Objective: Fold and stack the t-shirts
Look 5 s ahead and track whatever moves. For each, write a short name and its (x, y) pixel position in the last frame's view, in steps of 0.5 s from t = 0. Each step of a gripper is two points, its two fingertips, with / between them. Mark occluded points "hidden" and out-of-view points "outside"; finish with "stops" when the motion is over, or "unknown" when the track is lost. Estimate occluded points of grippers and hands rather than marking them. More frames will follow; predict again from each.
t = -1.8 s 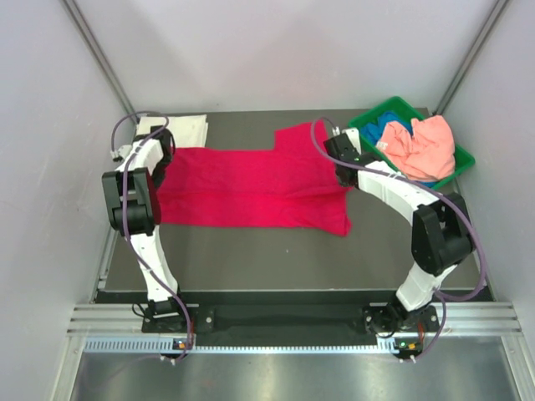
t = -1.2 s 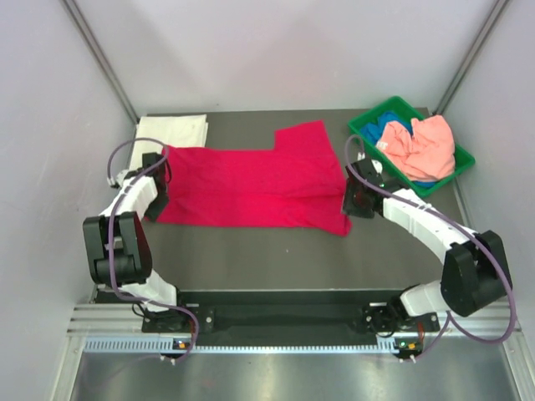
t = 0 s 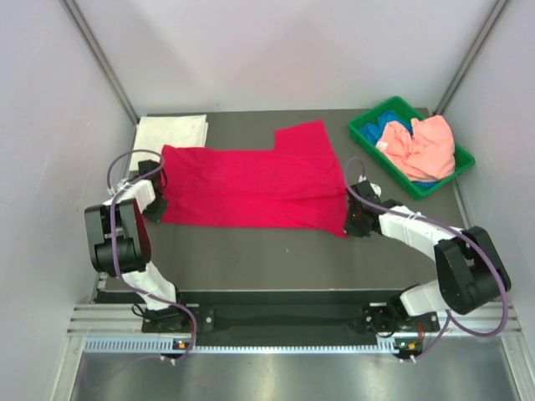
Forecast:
robot's left gripper: (157, 221)/(157, 221) (153, 234)/(153, 234) (142, 242)/(146, 236) (170, 215)/(176, 210) (214, 200)/(223, 195) (228, 205)/(236, 201) (272, 189)/(279, 187) (291, 198)/(298, 196) (299, 198)/(305, 196) (305, 196)/(305, 196) (300, 198)/(300, 198)
robot's right gripper: (348, 232)/(348, 232) (354, 236)/(354, 236) (357, 235)/(360, 236) (344, 187)/(352, 191) (324, 198)/(330, 203) (324, 197)/(327, 200) (316, 192)/(320, 193) (321, 185)/(326, 186) (349, 187)/(354, 190) (346, 187)/(351, 190) (345, 190)/(345, 190)

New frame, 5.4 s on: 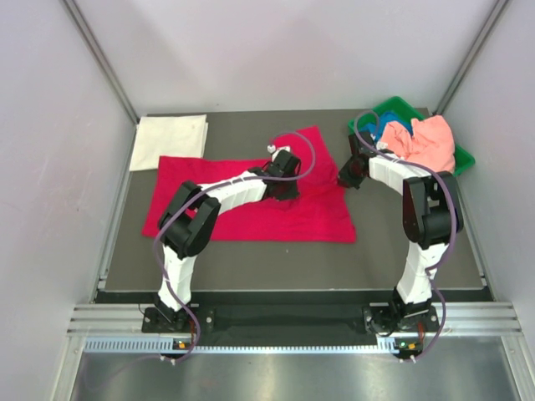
red t-shirt: (256, 194) (255, 193) (255, 193) (255, 193) (255, 193) (255, 193) (259, 194) (264, 196) stops
robot's left gripper: (295, 196)/(295, 196) (285, 191)/(285, 191) (273, 194)/(279, 192) (238, 197)/(242, 194) (186, 226)/(193, 216) (166, 237)/(173, 225) (162, 243)/(165, 238) (157, 240)/(160, 234) (158, 238)/(164, 229) (160, 241)/(164, 234) (162, 236)/(162, 236)
robot's right gripper: (339, 184)/(339, 184) (324, 172)/(324, 172) (325, 175)/(327, 176) (341, 191)/(347, 194) (350, 222)/(356, 227) (353, 230)/(353, 230) (361, 236)/(361, 236) (364, 238)/(364, 238) stops

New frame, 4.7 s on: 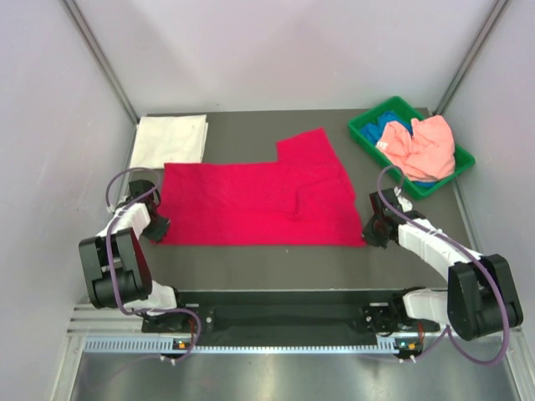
red t-shirt: (265, 197) (267, 199) (267, 201) (271, 203) (271, 203) (271, 203) (270, 204) (268, 209) (268, 216) stops
robot's left gripper: (161, 240)/(164, 236) (162, 237)/(162, 237) (166, 246)/(166, 246) (155, 238)/(160, 230) (170, 246)/(172, 242) (170, 245)/(170, 245) (168, 248)/(168, 248) (166, 255)/(166, 255) (170, 268)/(170, 268) (157, 252)/(158, 249) (171, 227)/(174, 222)
robot's right gripper: (366, 239)/(366, 239) (369, 241)/(369, 241) (372, 241)/(372, 241) (375, 242)/(375, 242) (374, 243)/(374, 243) (374, 243)/(374, 243) (374, 242)/(374, 242) (375, 242)/(375, 242) (376, 241)/(376, 241) (382, 243)/(386, 245) (360, 207)/(365, 208)

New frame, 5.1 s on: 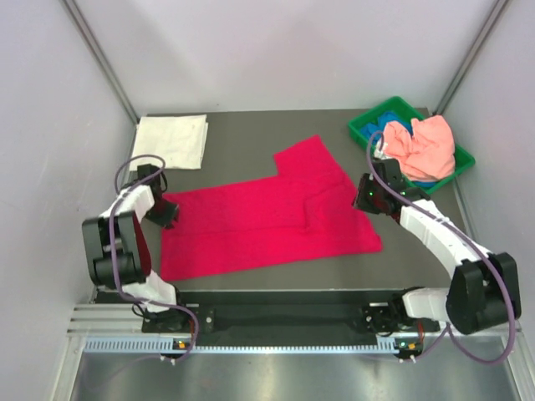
robot's left gripper: (173, 227)/(176, 222) (171, 217)/(173, 213) (176, 189)/(179, 185) (184, 185)/(187, 181) (175, 184)/(178, 180) (177, 188)/(179, 184) (177, 187)/(179, 184) (174, 191)/(176, 187) (158, 199)/(162, 192) (162, 197)/(166, 192) (170, 186)/(172, 184)
robot's right gripper: (353, 204)/(359, 205) (312, 209)/(316, 209) (307, 186)/(315, 184) (304, 131)/(315, 129) (305, 133)/(315, 132) (314, 134)/(324, 134) (311, 136)/(319, 136) (307, 138)/(314, 138) (313, 138)/(313, 138) (317, 119)/(317, 119) (329, 122)/(329, 122)

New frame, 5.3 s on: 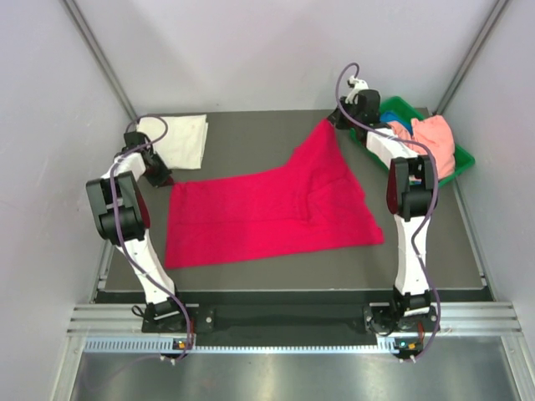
red t-shirt: (275, 206) (273, 206) (273, 208) (273, 214) (273, 221) (273, 223) (273, 223) (273, 223) (271, 221) (268, 217) (267, 216)
robot's left gripper: (174, 183)/(174, 183) (164, 178)/(164, 178) (163, 188)/(163, 188) (161, 197)/(161, 197) (161, 210)/(161, 210) (160, 214)/(160, 214) (153, 214)/(160, 208) (170, 220)/(175, 215) (167, 214)/(173, 210) (168, 199)/(174, 195) (154, 201)/(160, 197)
robot's right gripper: (328, 119)/(328, 119) (332, 118)/(332, 118) (340, 128)/(340, 128) (349, 145)/(349, 145) (353, 173)/(353, 173) (358, 184)/(358, 184) (361, 199)/(361, 199) (363, 210)/(367, 211) (361, 213)/(364, 215) (374, 211)/(377, 213) (343, 202)/(347, 204)

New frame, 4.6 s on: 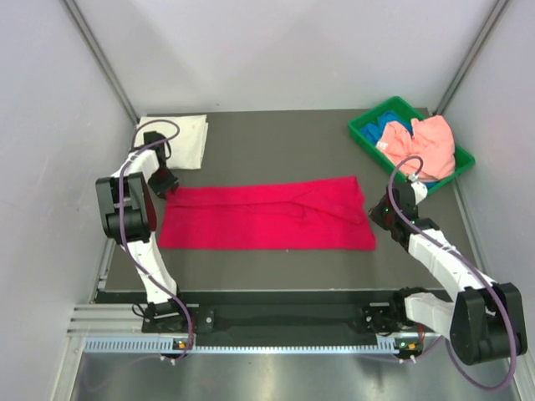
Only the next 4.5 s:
robot's left gripper: (165, 198)/(171, 194) (158, 205)/(163, 202) (165, 228)/(172, 223) (164, 228)/(168, 226) (165, 228)/(165, 228) (162, 232)/(162, 232) (157, 240)/(158, 239) (156, 220)/(163, 217) (161, 225)/(165, 223) (159, 224)/(159, 224)
robot's right gripper: (371, 211)/(375, 214) (338, 201)/(342, 203) (330, 202)/(333, 203) (302, 187)/(303, 187) (259, 194)/(259, 194) (260, 197)/(260, 197) (259, 194)/(259, 194) (259, 196)/(259, 195) (258, 202)/(261, 201) (271, 233)/(273, 232)

